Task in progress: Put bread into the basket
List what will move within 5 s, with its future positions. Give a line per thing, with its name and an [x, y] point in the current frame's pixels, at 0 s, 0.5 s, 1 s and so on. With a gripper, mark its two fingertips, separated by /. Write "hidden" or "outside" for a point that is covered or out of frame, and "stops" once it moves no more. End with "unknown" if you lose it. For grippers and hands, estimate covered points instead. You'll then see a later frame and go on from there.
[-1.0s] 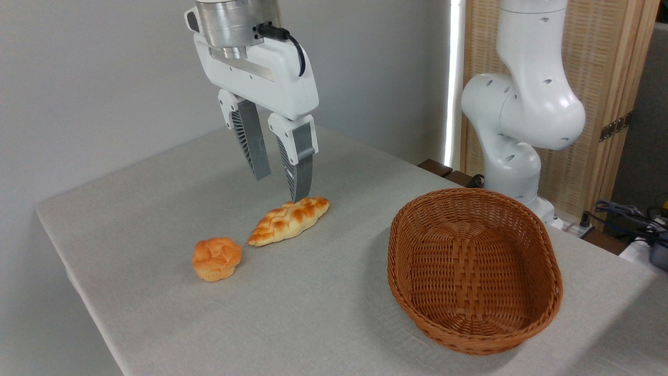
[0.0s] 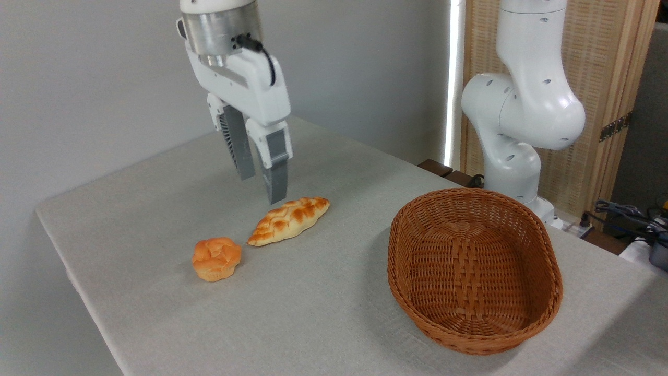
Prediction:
round orange bread roll: [216, 259] [216, 259] [216, 259] [216, 259] [216, 258] [216, 256] [227, 250] [279, 231] [332, 213] [400, 214] [457, 245]
robot gripper: [246, 179]/[278, 202] [221, 203]/[241, 229] [209, 227]/[220, 255] [211, 240]/[218, 265] [214, 245]/[219, 266] [215, 249]/[219, 263] [226, 248]/[230, 257] [278, 229]/[281, 237] [329, 210]/[333, 218] [396, 211]/[400, 219] [452, 243]/[455, 251]

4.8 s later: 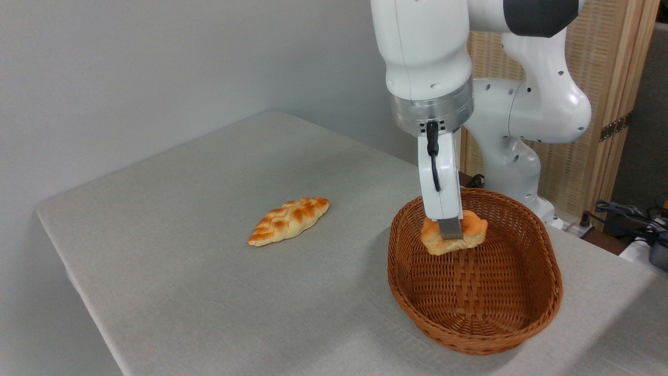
round orange bread roll: [454, 232] [461, 264] [456, 272] [459, 293] [461, 306] stops
robot gripper: [450, 230]/[453, 238] [456, 262]/[458, 272] [453, 262]/[455, 283] [452, 256]/[453, 290] [420, 228]/[427, 267] [328, 181]/[354, 214] [262, 169]/[300, 196] [261, 174]/[298, 201] stops

